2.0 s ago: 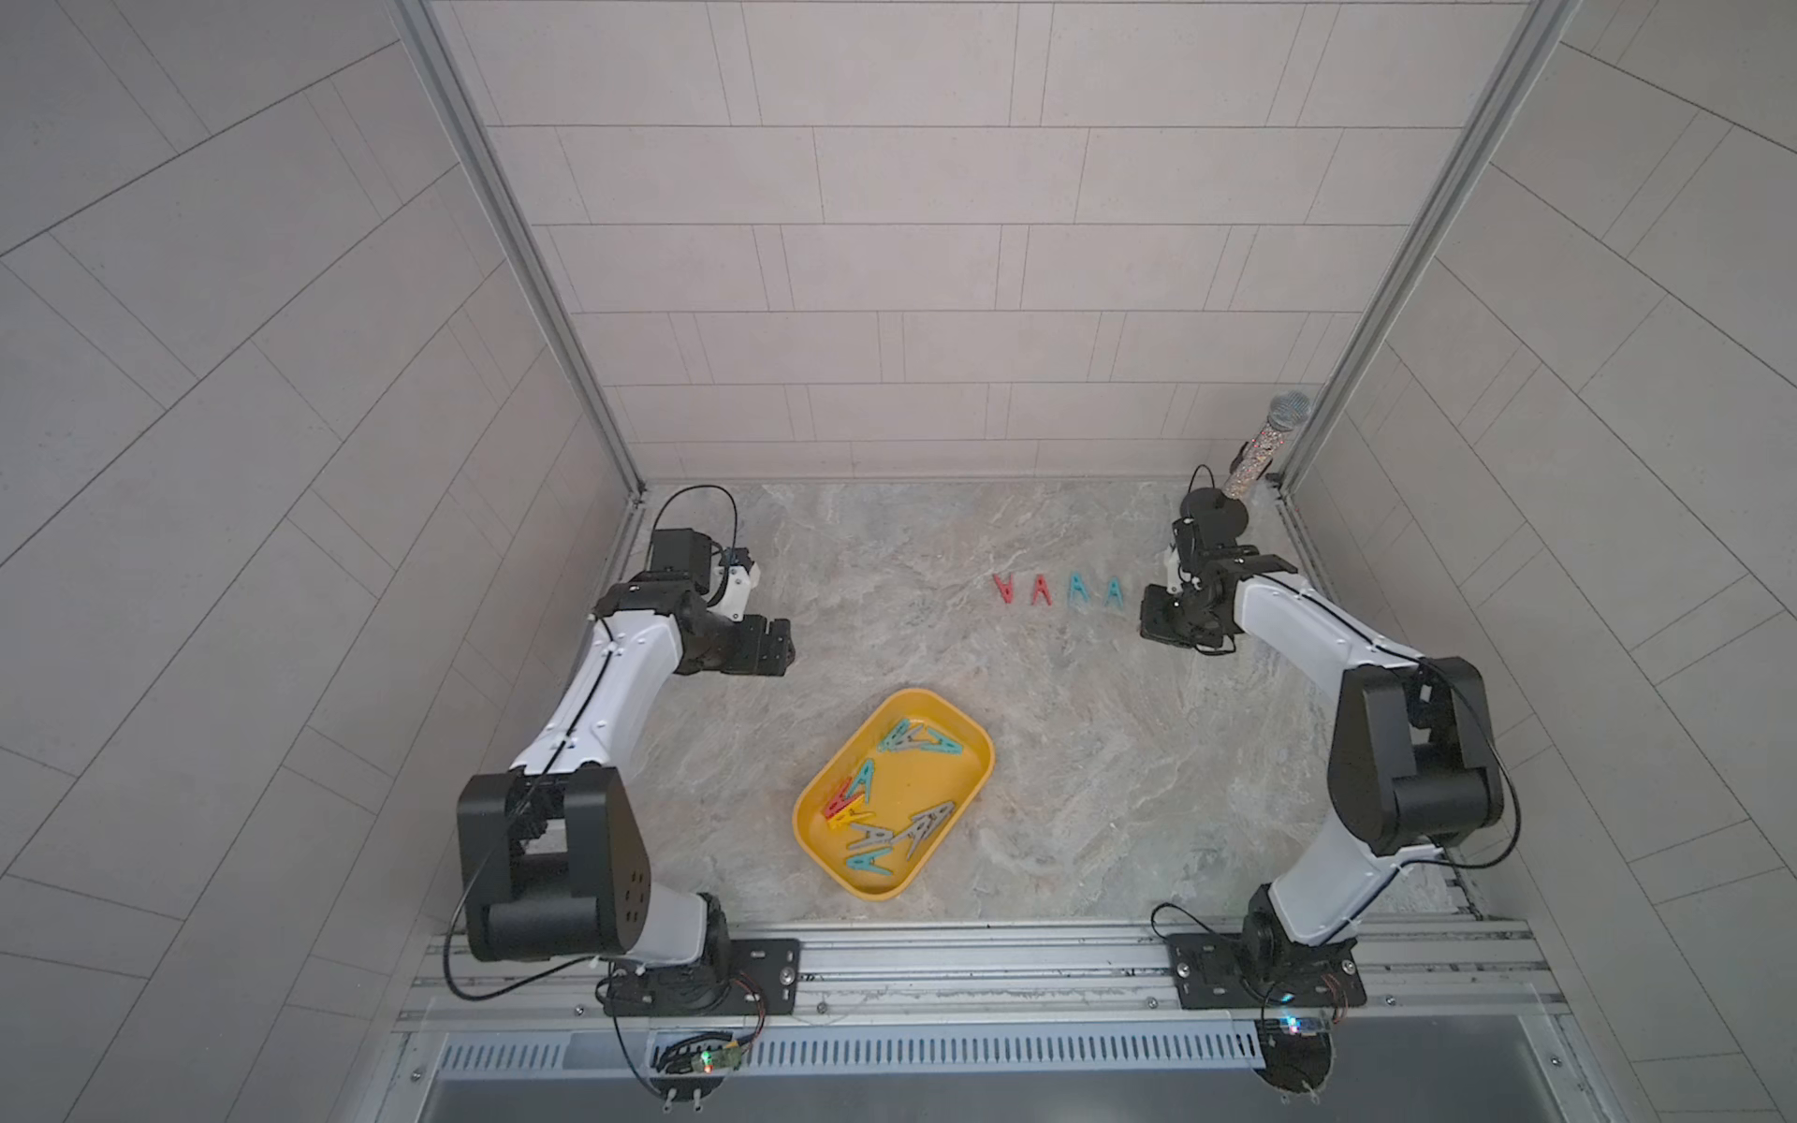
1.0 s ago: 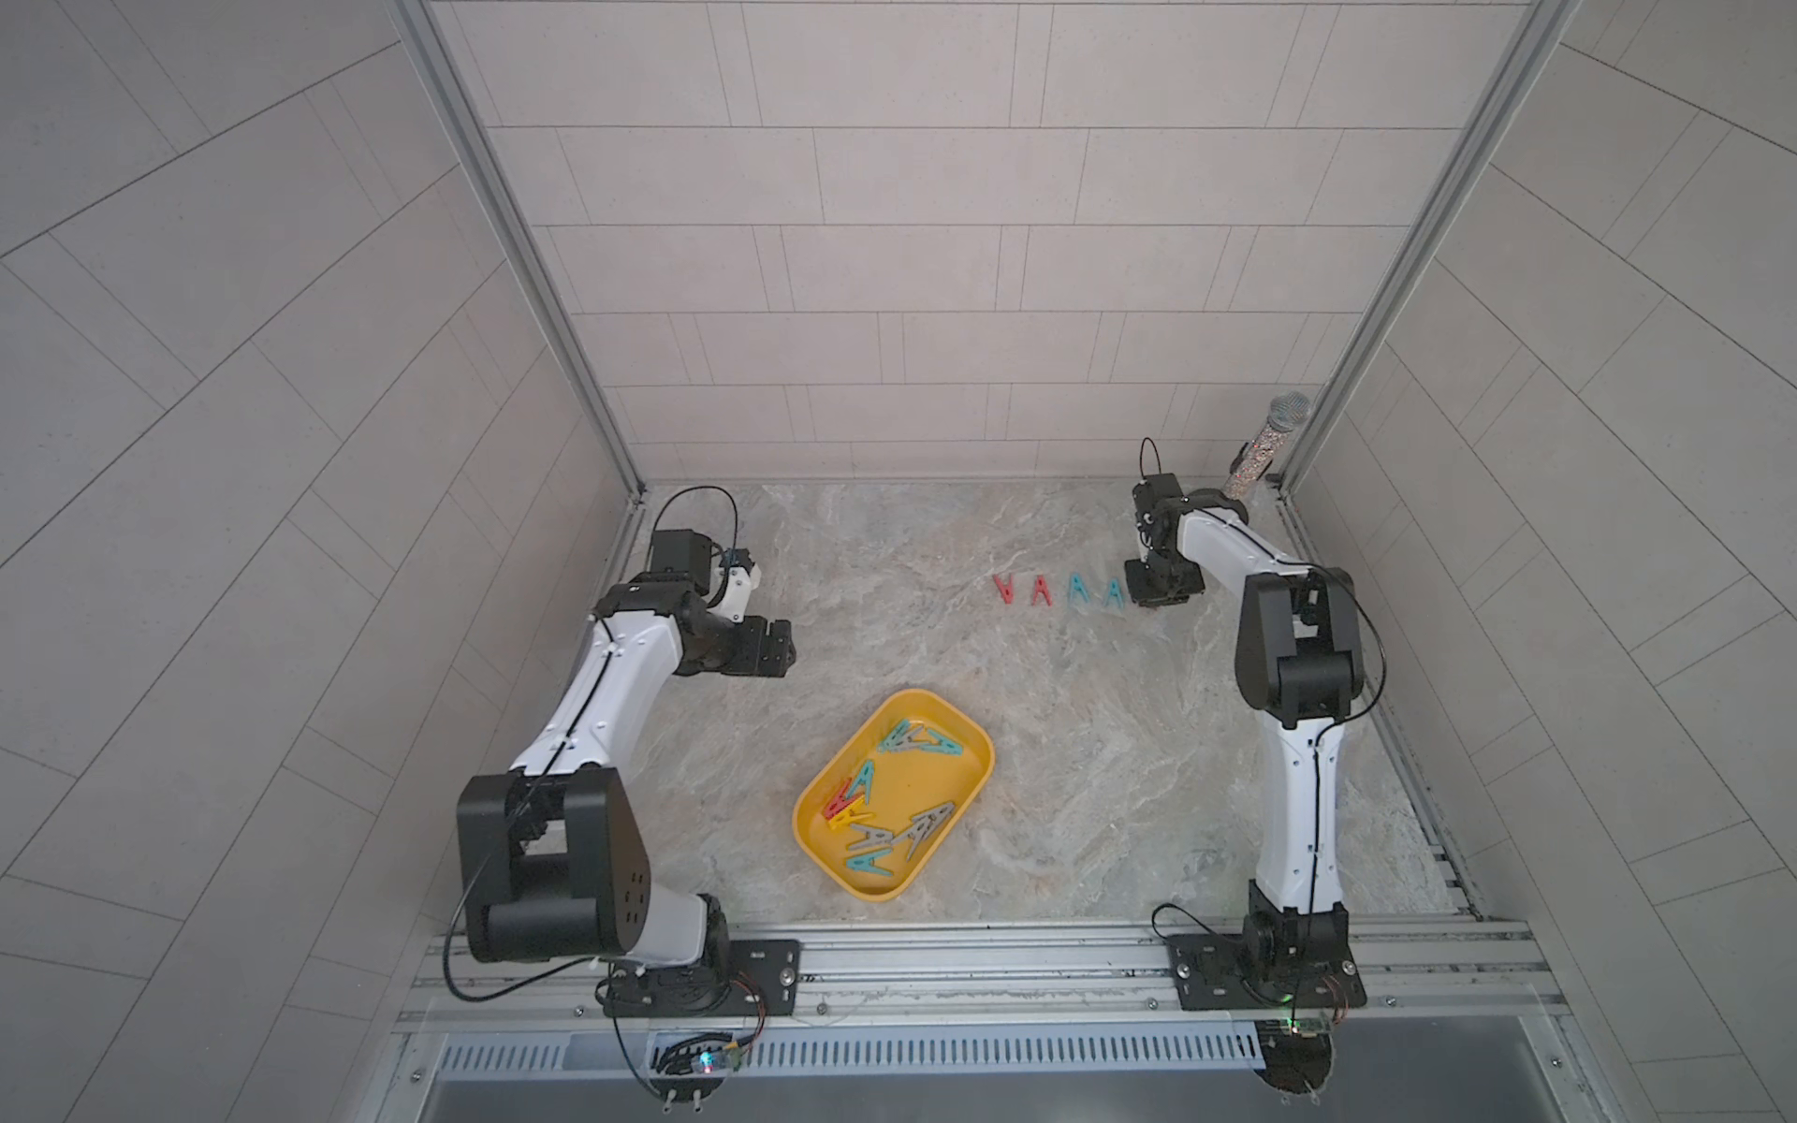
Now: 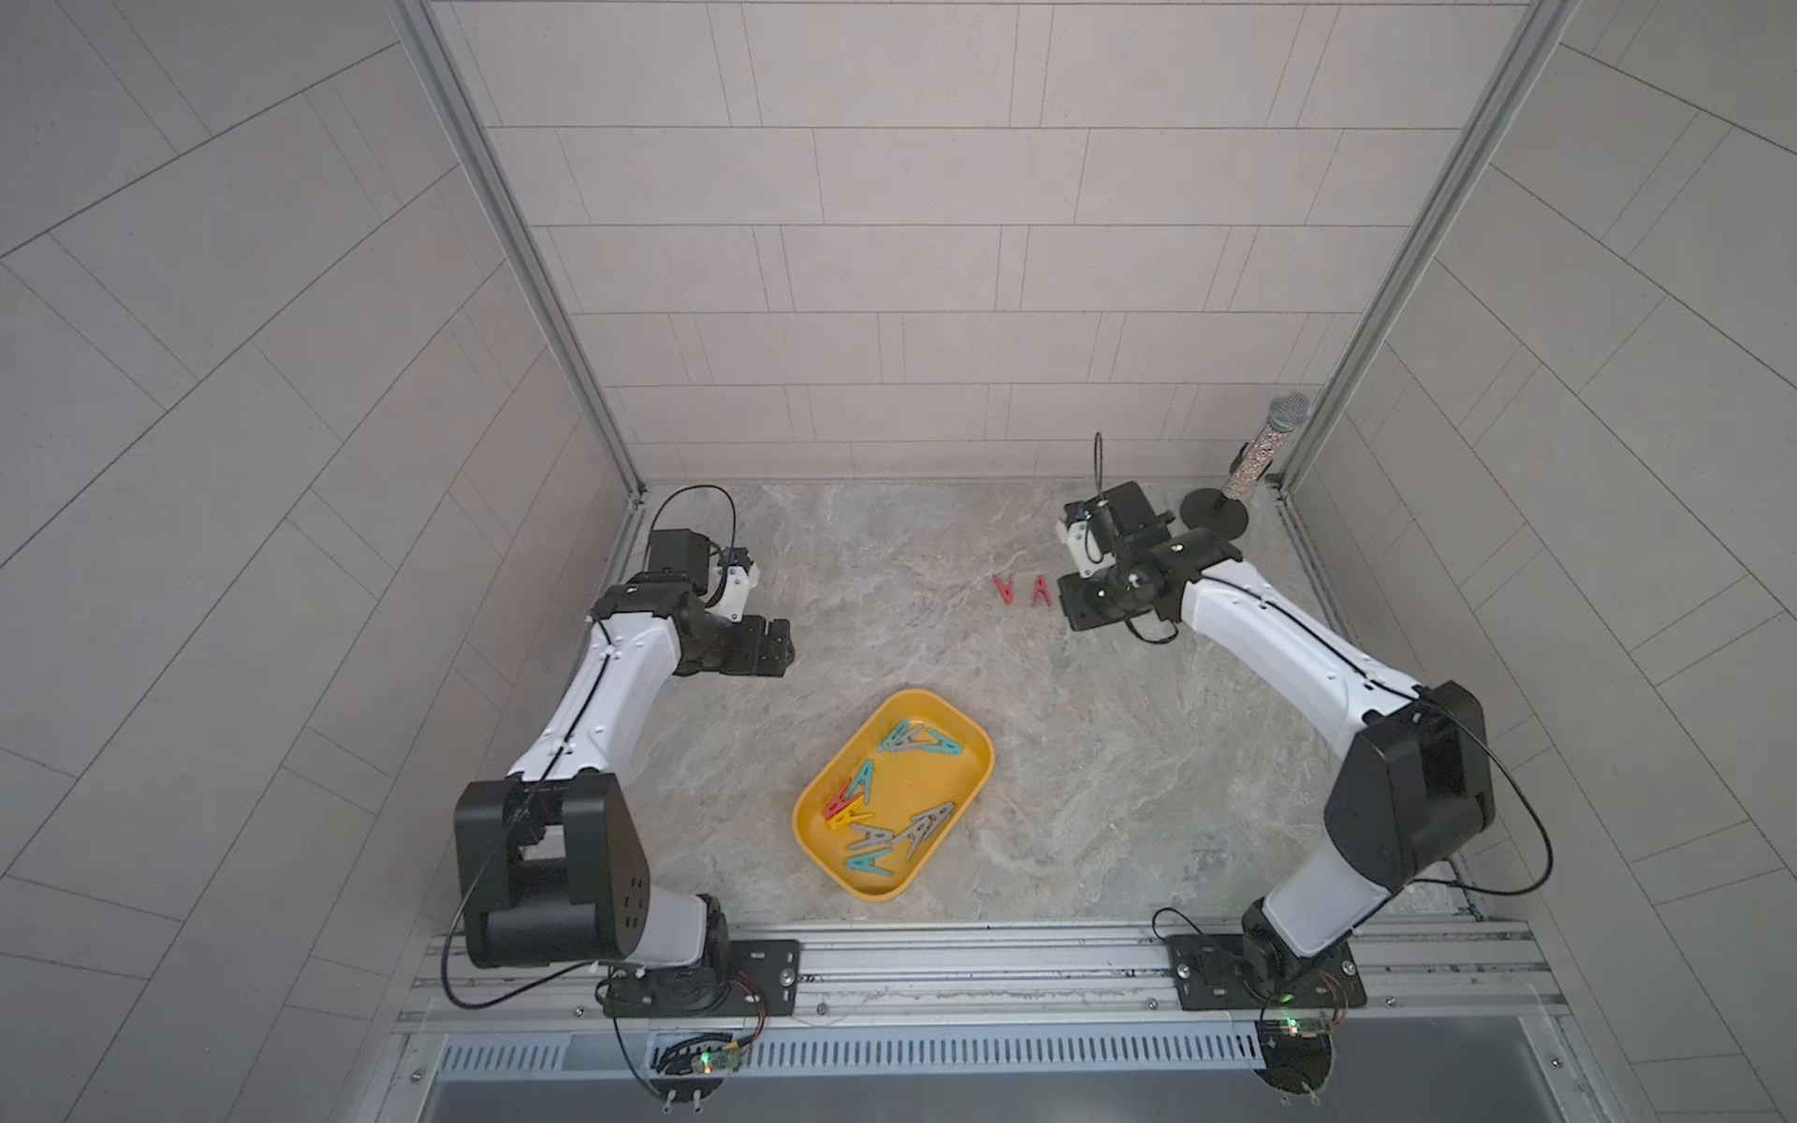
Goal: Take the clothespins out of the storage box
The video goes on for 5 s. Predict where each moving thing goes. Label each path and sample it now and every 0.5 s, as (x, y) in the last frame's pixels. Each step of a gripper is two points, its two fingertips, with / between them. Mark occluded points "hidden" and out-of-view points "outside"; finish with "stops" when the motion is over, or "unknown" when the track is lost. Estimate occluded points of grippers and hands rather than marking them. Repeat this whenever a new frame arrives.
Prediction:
teal clothespin: (943, 744) hidden hidden hidden (955, 789) (955, 789) (955, 791) hidden hidden hidden hidden
right gripper: (1070, 620)/(1084, 609) (969, 725)/(988, 726) (929, 766)/(949, 773) (929, 767)/(949, 776) (929, 769)/(949, 778) (927, 770)/(947, 778) (932, 779)/(951, 780) (932, 784)/(950, 780) (934, 786)/(947, 780) (935, 760)/(946, 755) (965, 700)/(976, 695)

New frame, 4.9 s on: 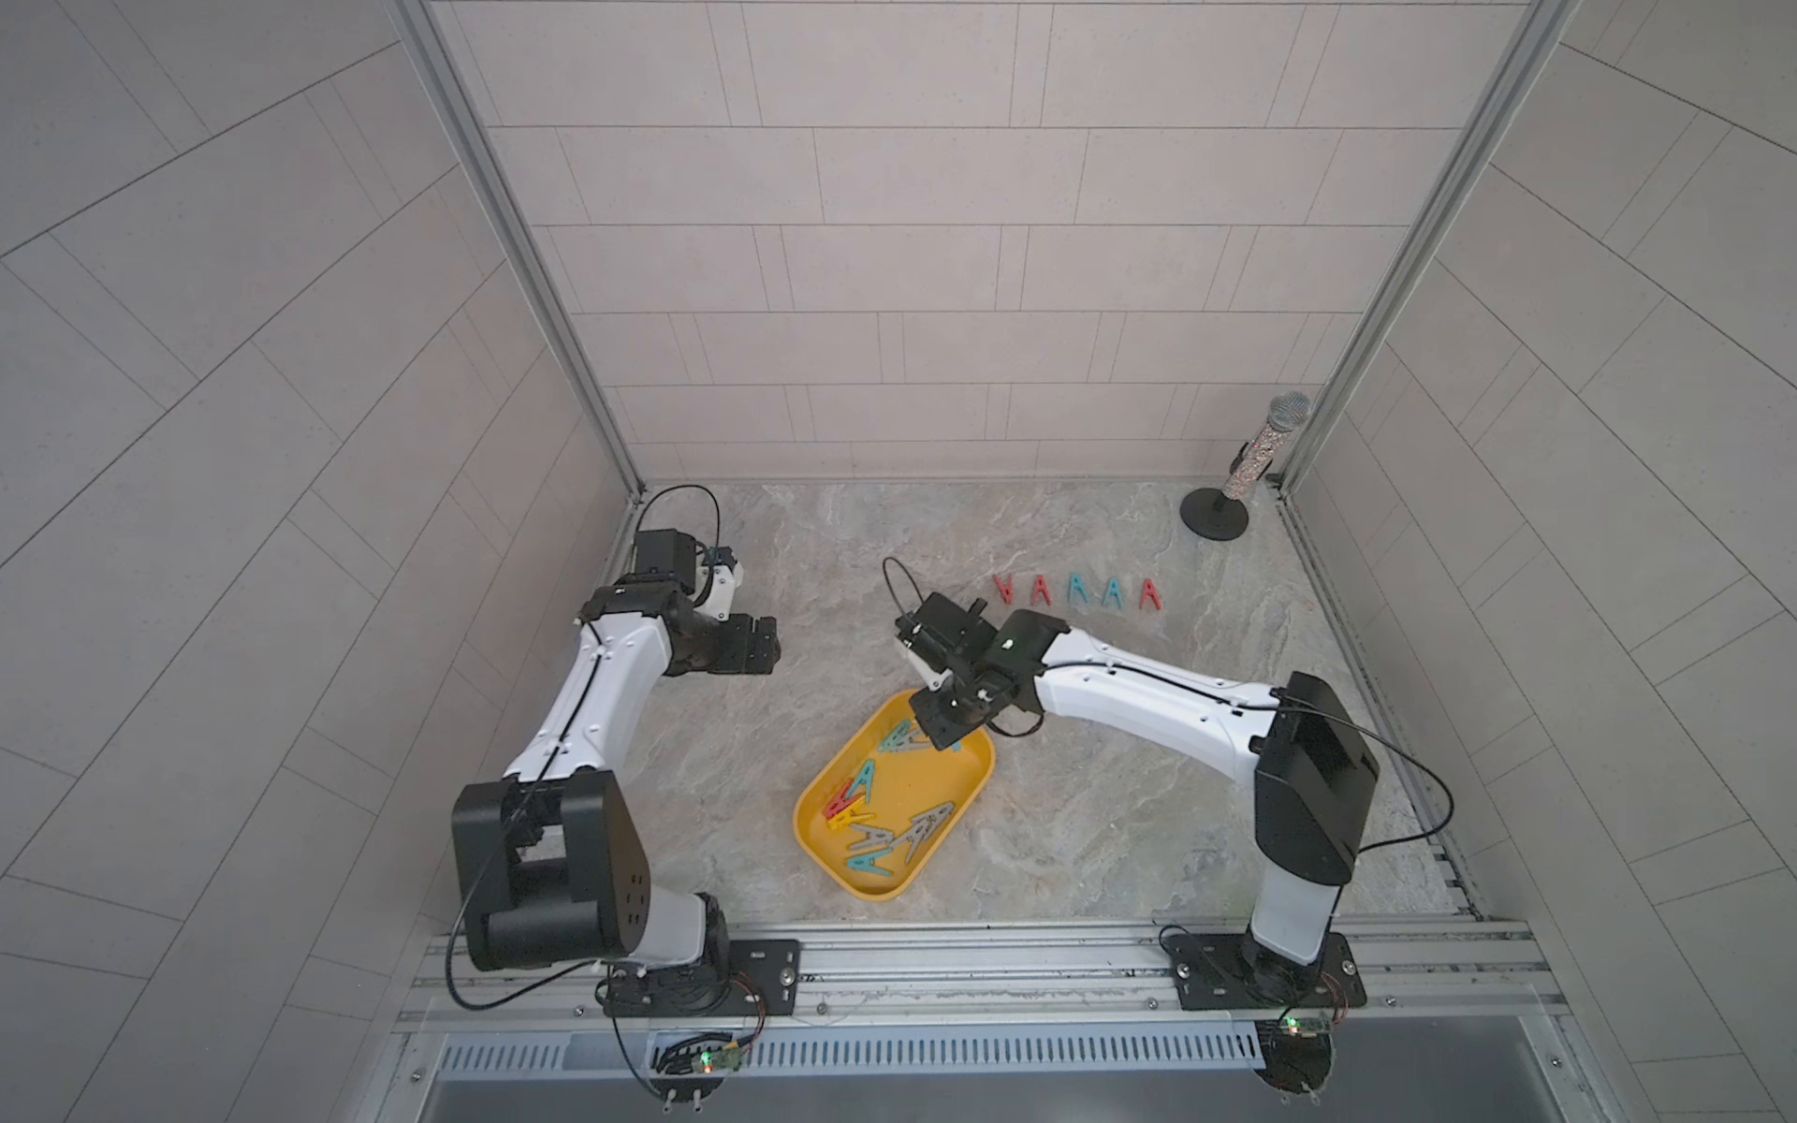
right gripper: (935, 738)/(946, 733) (1002, 647)/(1014, 644) (999, 639)/(1015, 636) (994, 629)/(1016, 626) (994, 609)/(1016, 606) (948, 671)/(968, 675) (914, 736)/(934, 745) (900, 754)/(920, 764) (901, 754)/(916, 761) (905, 759)/(914, 764) (908, 768)/(916, 773)

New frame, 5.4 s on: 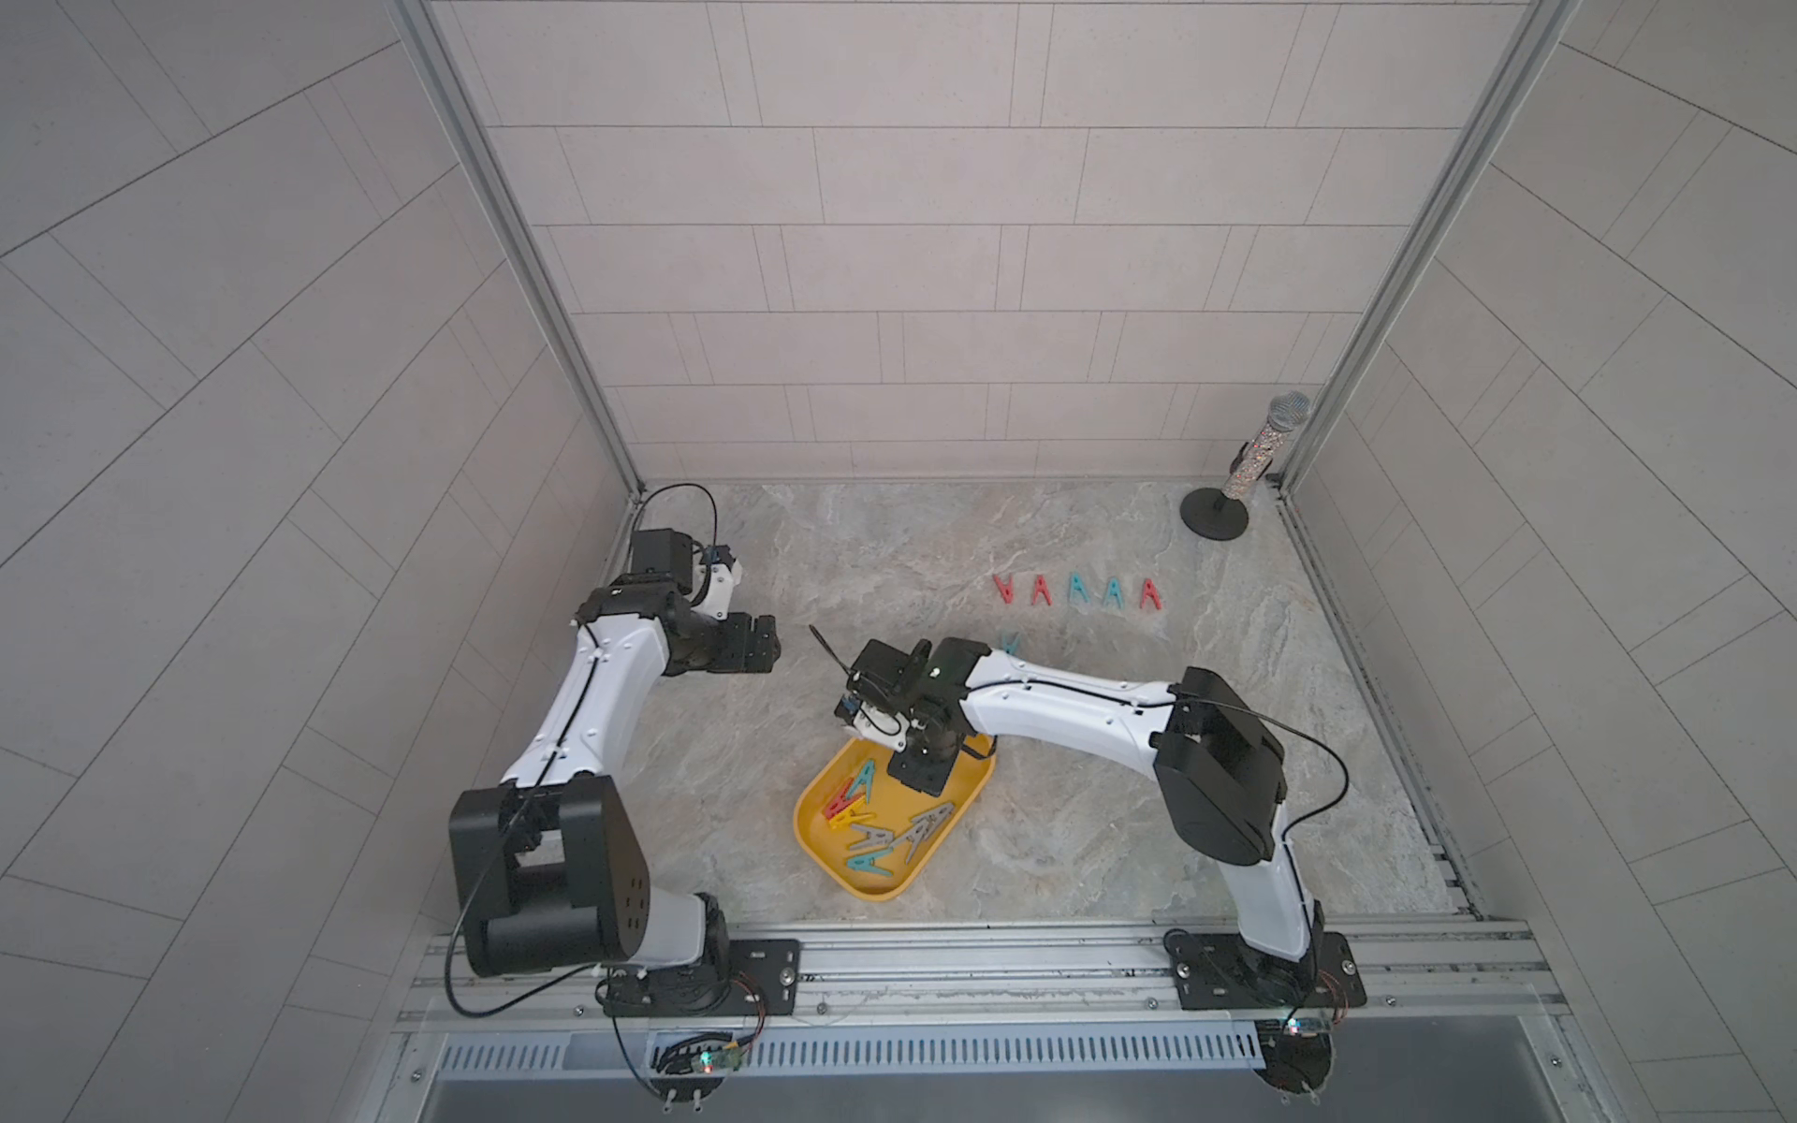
right gripper: (910, 775)/(918, 780) (961, 727)/(969, 729) (1024, 668)/(1033, 665) (1036, 657)/(1045, 655) (1034, 650)/(1046, 649) (1032, 642)/(1048, 642) (1025, 627)/(1042, 629) (968, 686)/(983, 694) (932, 733)/(949, 740) (968, 695)/(984, 701) (1008, 671)/(1022, 676)

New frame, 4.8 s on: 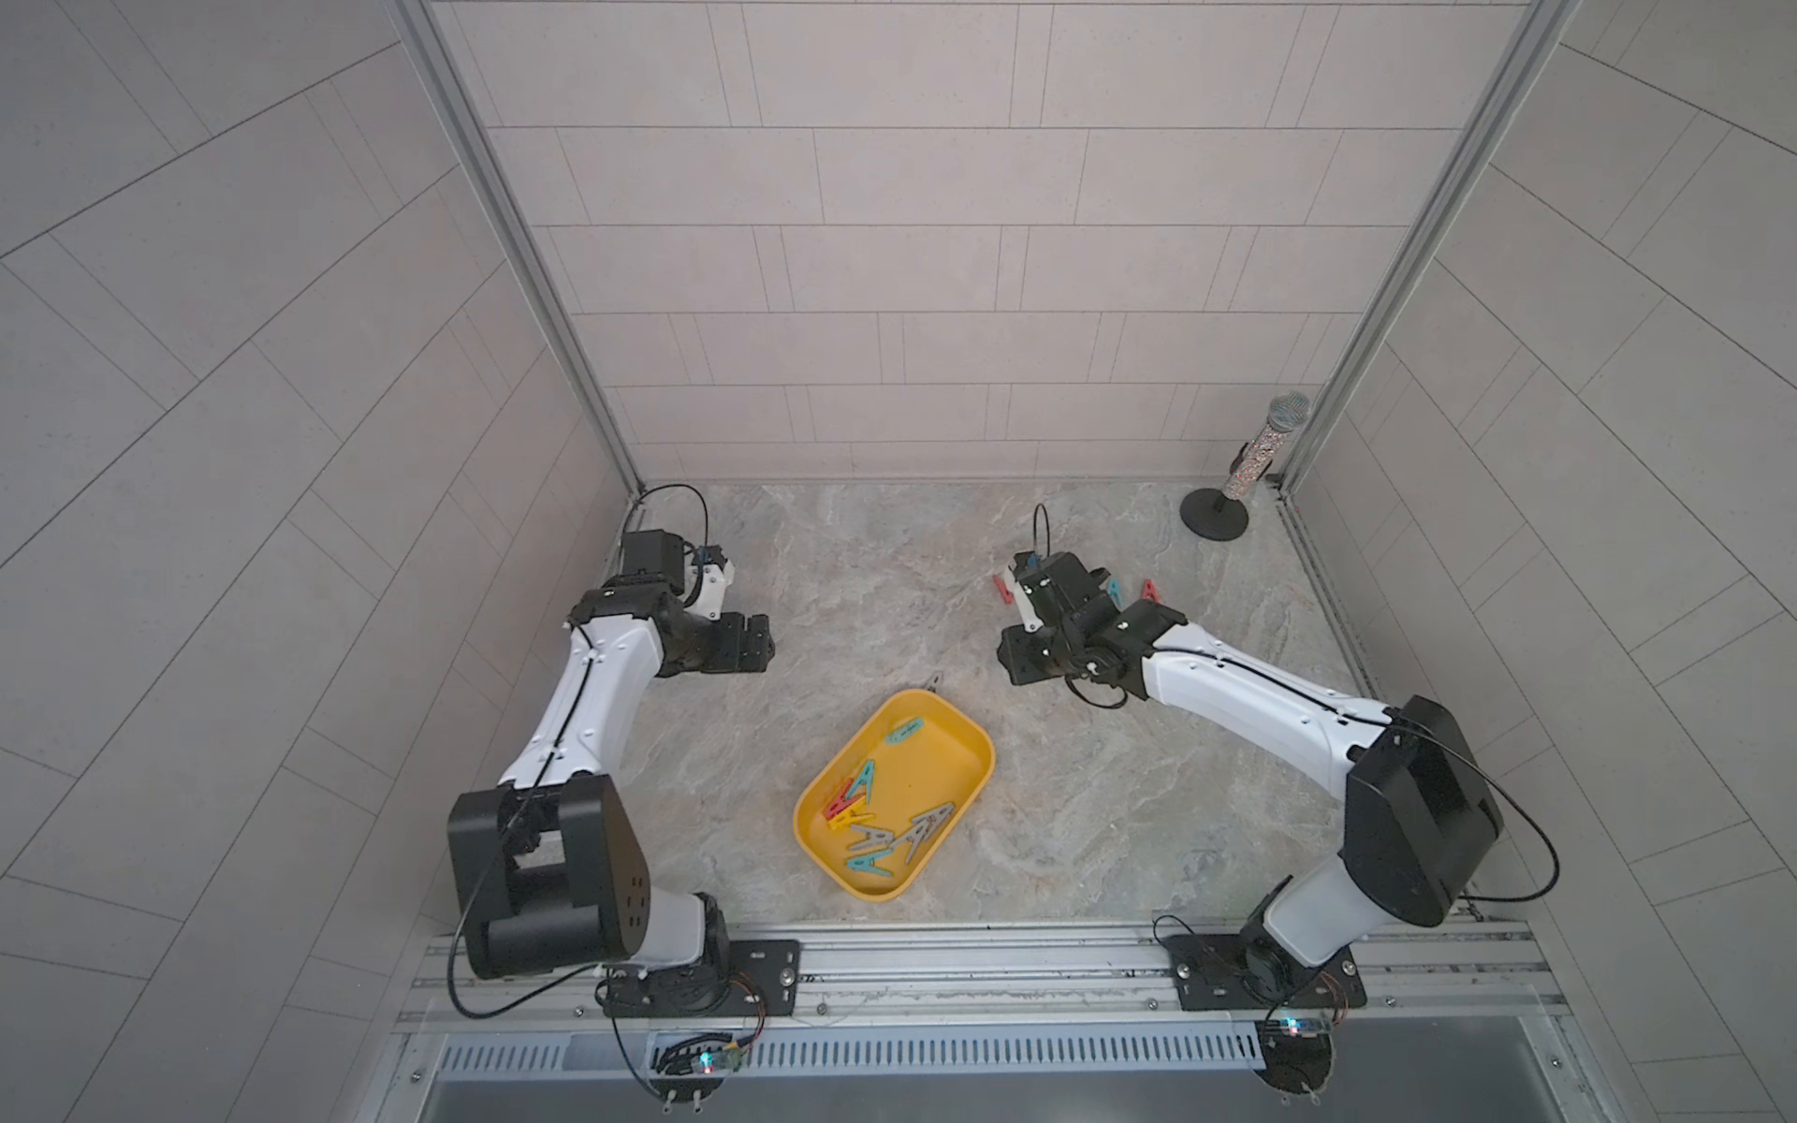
yellow storage box: (893, 792) (893, 792) (890, 797) (871, 815) stops
left gripper: (769, 657)/(769, 637) (771, 665)/(769, 643) (764, 683)/(764, 661) stops
right gripper: (1008, 668)/(1022, 674) (1008, 674)/(1022, 680) (986, 702)/(1000, 709) (940, 712)/(954, 721) (927, 692)/(943, 701) (924, 681)/(941, 687) (926, 682)/(938, 685) (938, 682)/(947, 685) (948, 684)/(956, 687) (955, 688)/(963, 691) (1028, 662)/(1036, 663)

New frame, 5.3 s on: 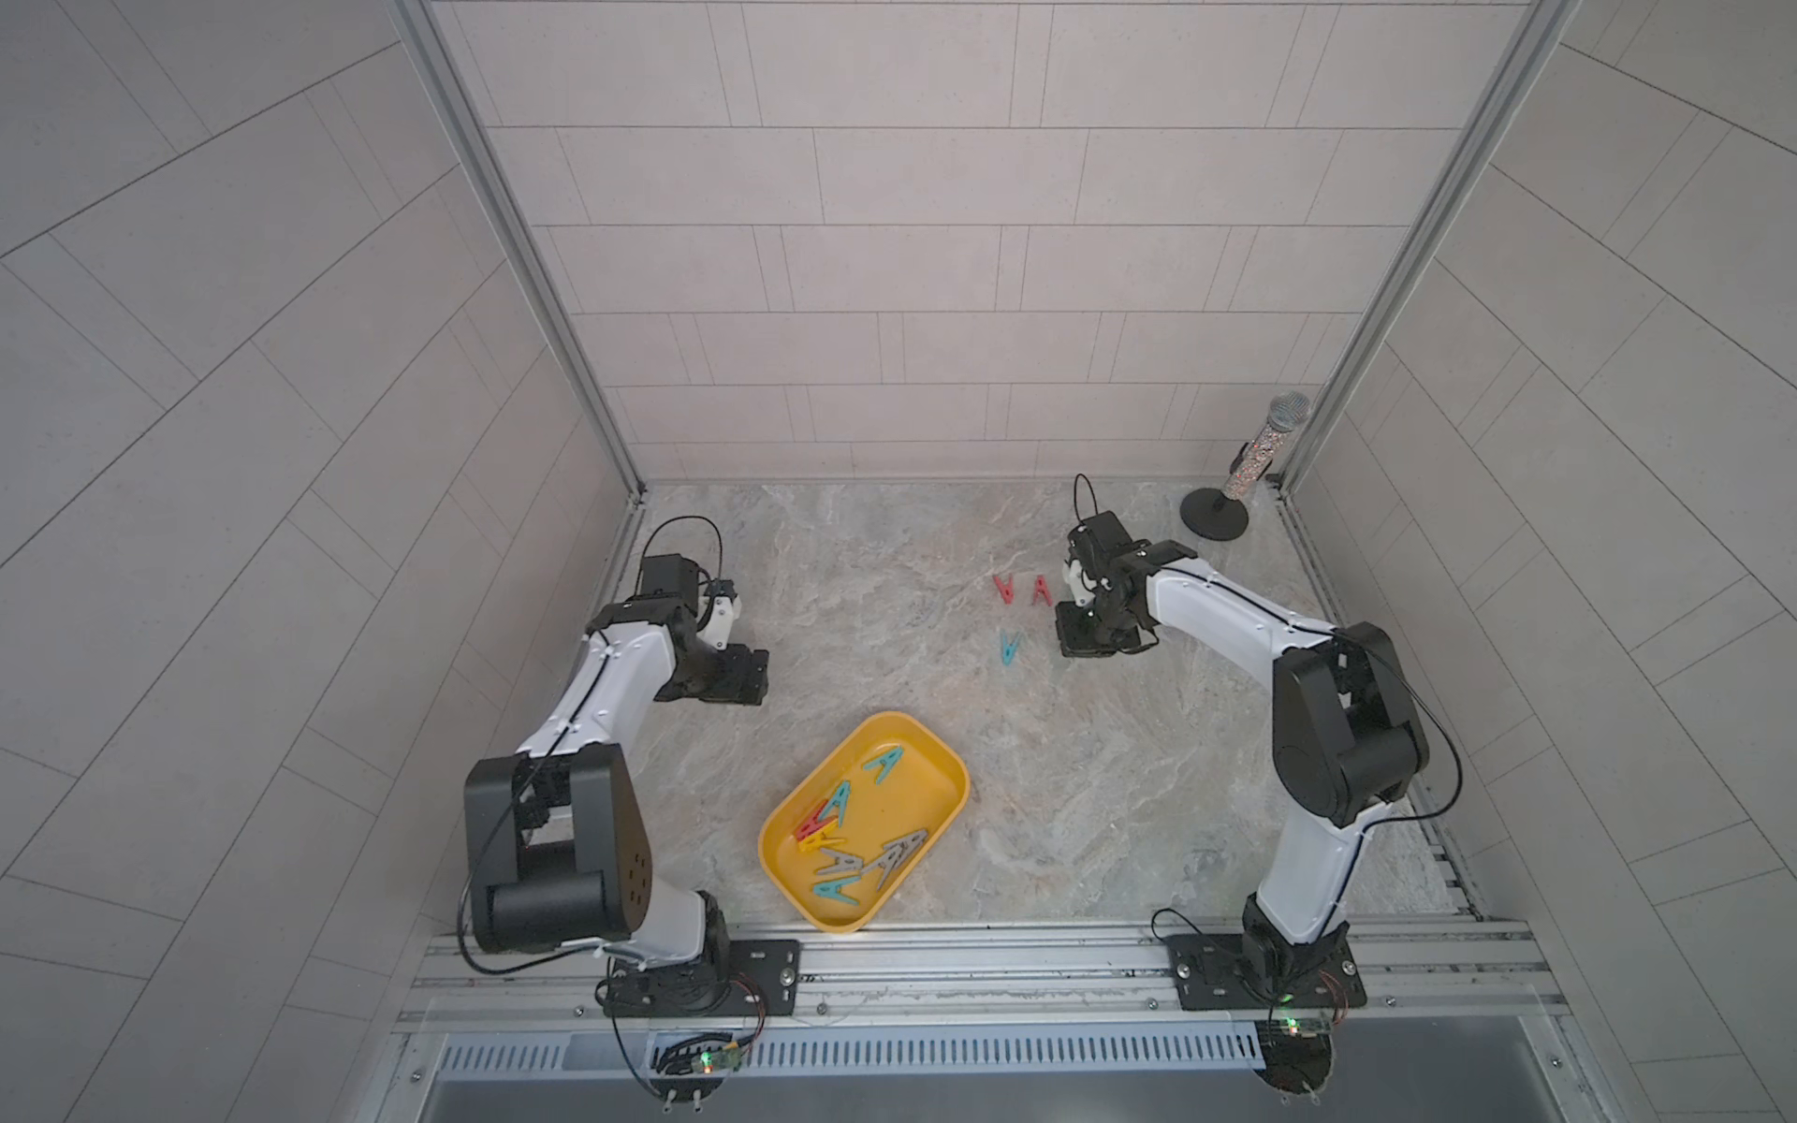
right gripper: (1067, 649)/(1075, 649) (1055, 651)/(1064, 653) (1042, 647)/(1052, 650) (1042, 642)/(1057, 644) (1042, 637)/(1059, 640) (982, 711)/(1000, 718) (922, 784)/(942, 795) (887, 795)/(907, 805) (866, 794)/(885, 801) (871, 778)/(887, 781) (874, 784)/(882, 784)

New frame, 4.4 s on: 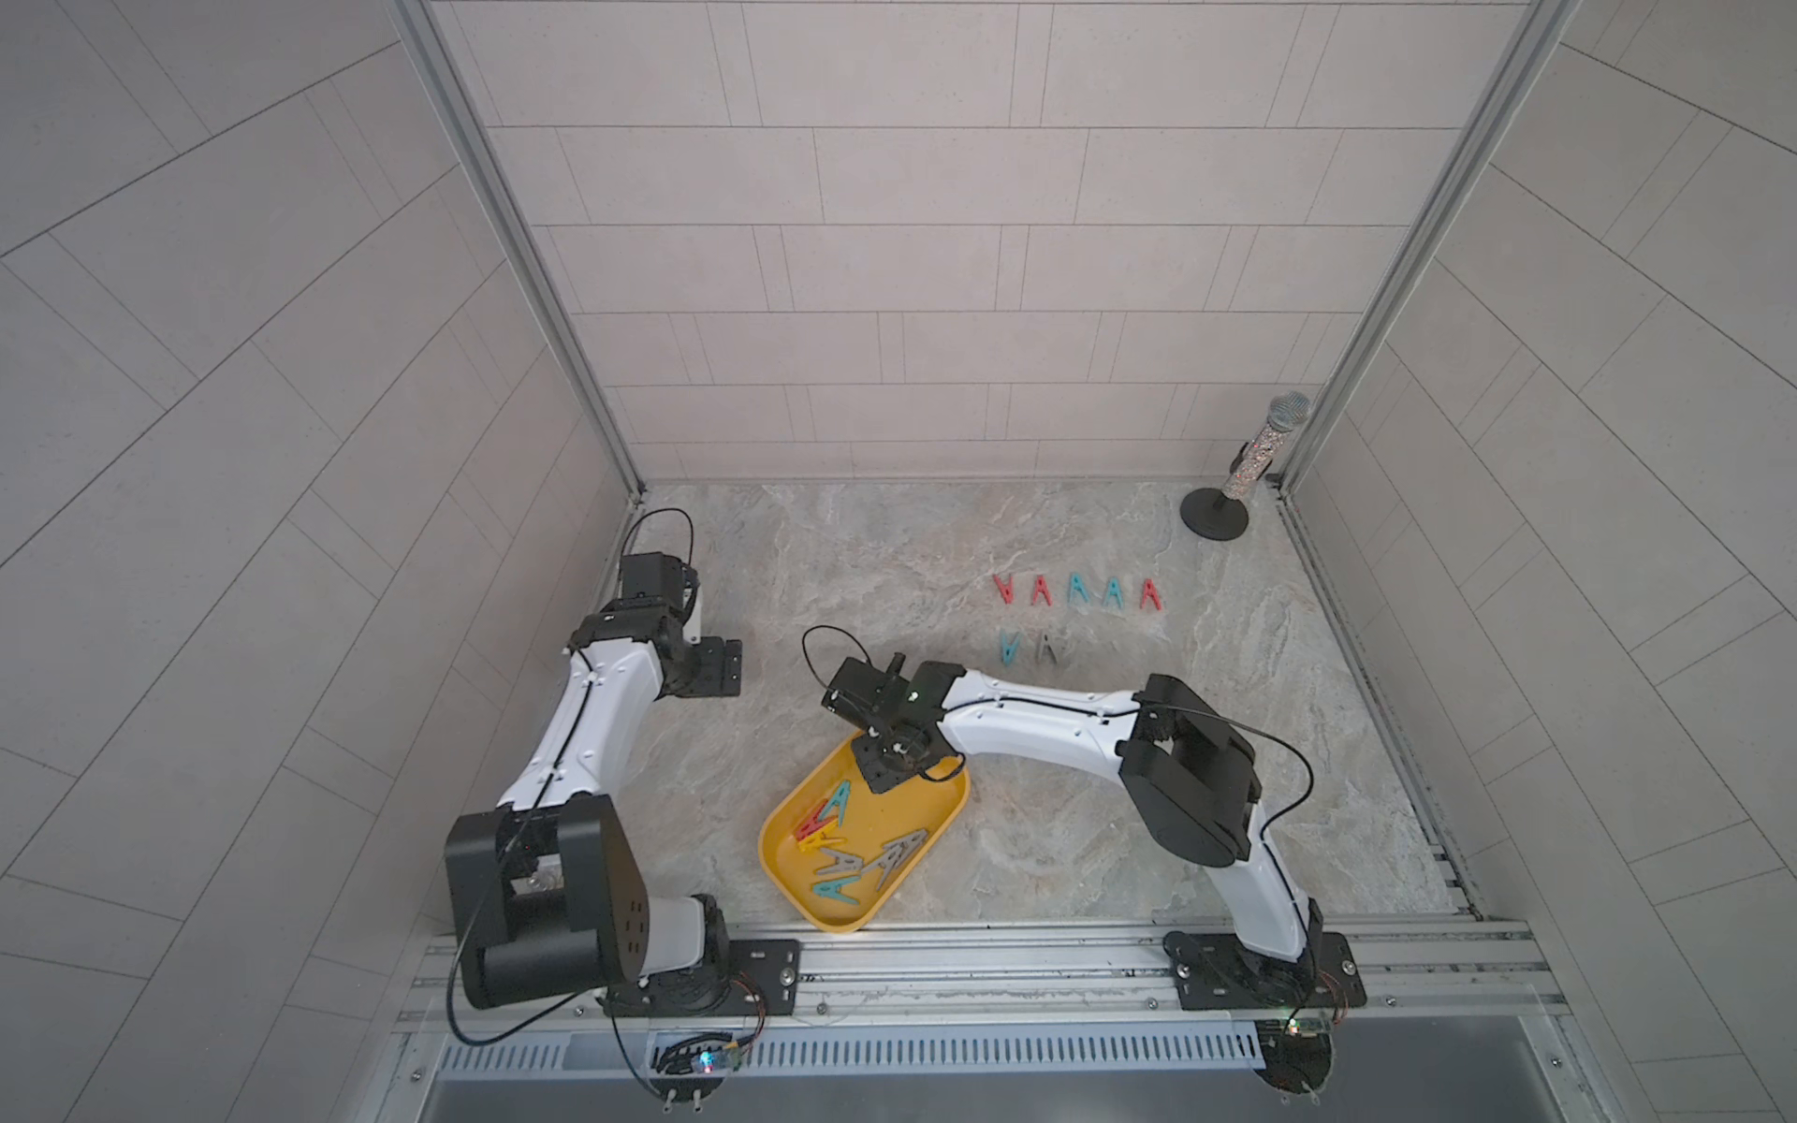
teal clothespin: hidden hidden hidden hidden (939, 696) hidden hidden hidden hidden (1081, 646) (1081, 646)
left gripper: (738, 682)/(741, 660) (738, 679)/(741, 657) (740, 680)/(743, 658) (747, 683)/(750, 660) (760, 685)/(762, 664) (771, 688)/(773, 667) (775, 691)/(775, 668) (774, 691)/(774, 668) (770, 691)/(771, 668) (765, 691)/(768, 668) (755, 689)/(758, 666)
right gripper: (870, 778)/(887, 780) (873, 783)/(882, 783) (880, 783)/(888, 784) (900, 769)/(908, 771) (949, 731)/(958, 734) (1040, 679)/(1049, 680) (1080, 657)/(1090, 657) (1061, 659)/(1076, 660) (1005, 698)/(1021, 703) (949, 737)/(965, 746) (869, 821)/(889, 832)

